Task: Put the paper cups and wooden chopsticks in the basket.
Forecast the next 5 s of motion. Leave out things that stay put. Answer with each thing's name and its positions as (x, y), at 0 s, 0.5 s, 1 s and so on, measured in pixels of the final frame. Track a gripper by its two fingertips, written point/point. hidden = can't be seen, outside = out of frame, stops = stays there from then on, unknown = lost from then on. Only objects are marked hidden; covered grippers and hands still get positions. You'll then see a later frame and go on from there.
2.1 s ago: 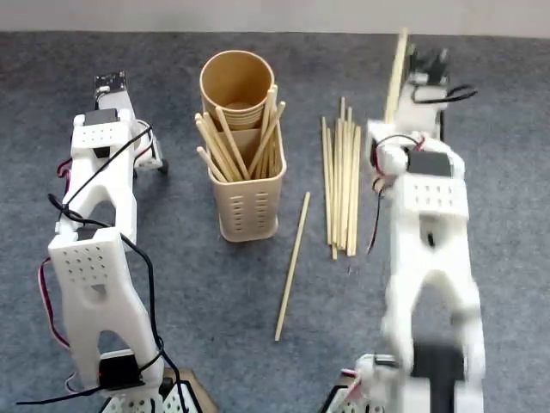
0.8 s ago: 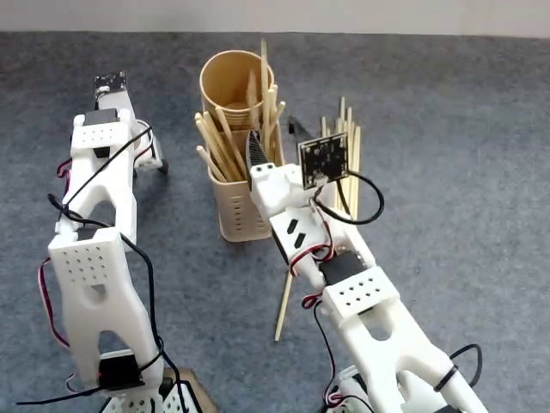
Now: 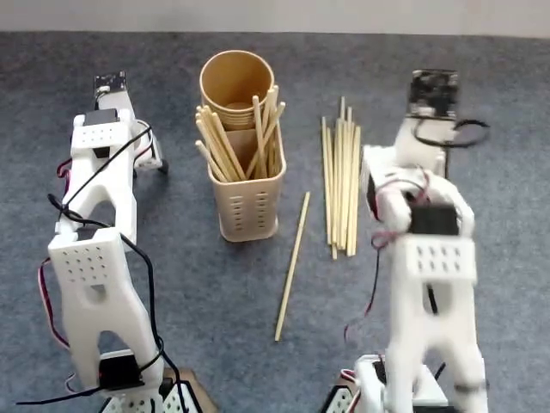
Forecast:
wooden chopstick: (356, 190) (356, 190) (356, 190) (360, 193) (360, 194) (368, 194) (368, 194) (370, 194) (366, 194) (367, 186) (364, 183)
wooden chopstick: (351, 189) (351, 189) (351, 189) (351, 189) (353, 190) (362, 191) (362, 191) (363, 191) (359, 189) (362, 184) (361, 180)
wooden chopstick: (345, 185) (345, 185) (345, 185) (345, 185) (348, 185) (358, 185) (358, 185) (358, 185) (355, 181) (359, 176) (361, 175)
wooden chopstick: (348, 168) (348, 168) (348, 168) (348, 168) (351, 168) (361, 168) (361, 168) (369, 167) (363, 160) (361, 156) (359, 154)
right gripper: (376, 157)/(411, 157) (356, 188)/(383, 188) (349, 200)/(375, 198) (349, 201)/(370, 199) (343, 205)/(369, 203) (356, 206)/(373, 206) (357, 206)/(373, 206) (360, 208)/(375, 208) (350, 196)/(371, 194) (354, 184)/(374, 183) (355, 177)/(379, 177)

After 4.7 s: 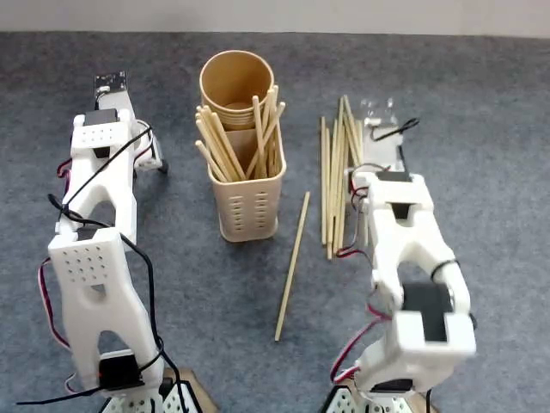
wooden chopstick: (367, 183) (362, 182) (365, 180) (368, 178) (369, 182) (375, 188) (385, 188) (387, 188) (389, 188) (392, 187) (400, 185)
wooden chopstick: (363, 182) (359, 179) (362, 180) (365, 181) (367, 185) (372, 189) (381, 191) (383, 191) (386, 191) (390, 191) (399, 189)
wooden chopstick: (360, 175) (361, 175) (364, 173) (366, 172) (368, 175) (372, 183) (378, 185) (381, 185) (383, 186) (388, 186) (399, 186)
wooden chopstick: (360, 155) (357, 154) (359, 151) (361, 148) (361, 151) (364, 156) (370, 155) (372, 154) (374, 153) (377, 153) (384, 153)
right gripper: (356, 179)/(375, 178) (355, 176)/(382, 176) (356, 175)/(380, 174) (358, 173)/(379, 172) (358, 172)/(379, 171) (363, 176)/(383, 176) (370, 182)/(388, 182) (374, 182)/(391, 182) (378, 182)/(393, 182) (383, 181)/(396, 181) (394, 176)/(404, 176)

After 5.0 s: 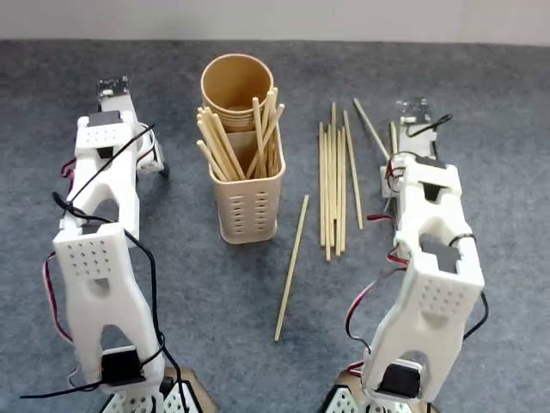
wooden chopstick: (400, 185) (393, 120) (364, 98) (328, 87) (309, 95) (324, 234) (317, 262) (315, 194) (314, 110) (307, 60) (277, 143)
wooden chopstick: (399, 189) (392, 132) (367, 169) (338, 229) (315, 277) (315, 277) (315, 277) (313, 207) (312, 120) (305, 65) (274, 140)
wooden chopstick: (399, 186) (387, 142) (355, 159) (317, 190) (286, 215) (286, 215) (284, 221) stops
wooden chopstick: (384, 153) (391, 108) (379, 120) (361, 146) (347, 167) stops
right gripper: (394, 176)/(404, 176) (389, 119)/(399, 120) (359, 101)/(369, 102) (323, 93)/(334, 94) (304, 107)/(315, 106) (316, 224)/(326, 221) (307, 259)/(321, 256) (305, 191)/(320, 189) (304, 103)/(320, 103) (297, 46)/(315, 46) (260, 116)/(292, 107)

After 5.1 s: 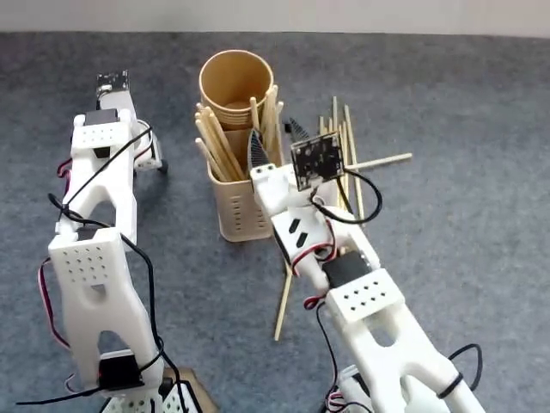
wooden chopstick: (345, 169) (345, 169) (345, 169) (345, 169) (345, 169) (352, 141) (342, 121) (332, 111) stops
wooden chopstick: (355, 165) (355, 165) (355, 165) (354, 165) (350, 164) (372, 136) (356, 92) (301, 73) (226, 89) (232, 82) (273, 67)
wooden chopstick: (346, 186) (346, 186) (346, 186) (346, 186) (350, 187) (373, 160) (355, 112) (304, 94) (234, 120) (219, 123) (207, 116)
right gripper: (253, 130)/(288, 119) (314, 152)/(348, 146) (343, 190)/(372, 187) (339, 204)/(363, 201) (341, 198)/(355, 196) (367, 169)/(377, 168) (349, 116)/(360, 118) (299, 100)/(311, 101) (236, 137)/(247, 135) (240, 137)/(250, 134) (271, 118)/(281, 115)

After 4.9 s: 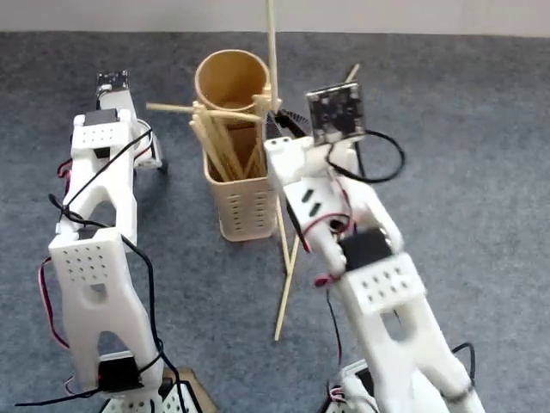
wooden chopstick: (330, 111) (330, 111) (330, 111) (330, 111) (330, 111) (330, 111) (330, 111) (340, 112) (372, 131) (378, 135) (378, 135)
wooden chopstick: (272, 65) (276, 77) (262, 69) (258, 168) (262, 179) stops
wooden chopstick: (211, 113) (195, 129) stops
left gripper: (142, 176)/(164, 173) (155, 138)/(179, 132) (153, 138)/(177, 132) (150, 138)/(174, 132) (110, 120)/(139, 120) (139, 155)/(169, 161) (144, 169)/(171, 177) (144, 171)/(172, 180) (142, 163)/(171, 170) (126, 122)/(160, 124) (149, 137)/(179, 141)
right gripper: (269, 114)/(278, 111) (279, 135)/(290, 133) (254, 97)/(266, 97) (250, 124)/(284, 114) (329, 153)/(371, 148) (337, 200)/(371, 196) (328, 208)/(358, 203) (329, 206)/(355, 201) (327, 191)/(350, 188) stops

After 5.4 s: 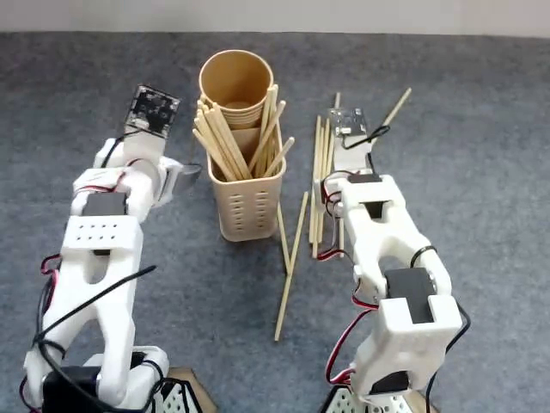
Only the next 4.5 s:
wooden chopstick: (195, 129) (168, 129) (142, 130) (125, 130) (129, 128) (130, 120) (123, 79) (125, 25) (125, 43) (131, 43)
wooden chopstick: (340, 191) (340, 191) (340, 191) (340, 191) (339, 193) (340, 188) (353, 145) (355, 85) (296, 88) (276, 69)
left gripper: (175, 162)/(201, 168) (147, 140)/(168, 144) (118, 118)/(135, 121) (73, 120)/(93, 114) (107, 132)/(120, 127) (133, 134)/(139, 131) (123, 91)/(130, 90) (119, 39)/(127, 40) (119, 54)/(128, 56) (123, 54)/(132, 57)
right gripper: (326, 188)/(348, 185) (326, 188)/(348, 185) (326, 188)/(348, 185) (326, 188)/(348, 185) (330, 183)/(344, 181) (335, 175)/(343, 174) (349, 146)/(358, 145) (348, 89)/(360, 89) (290, 89)/(301, 89) (270, 69)/(281, 70)

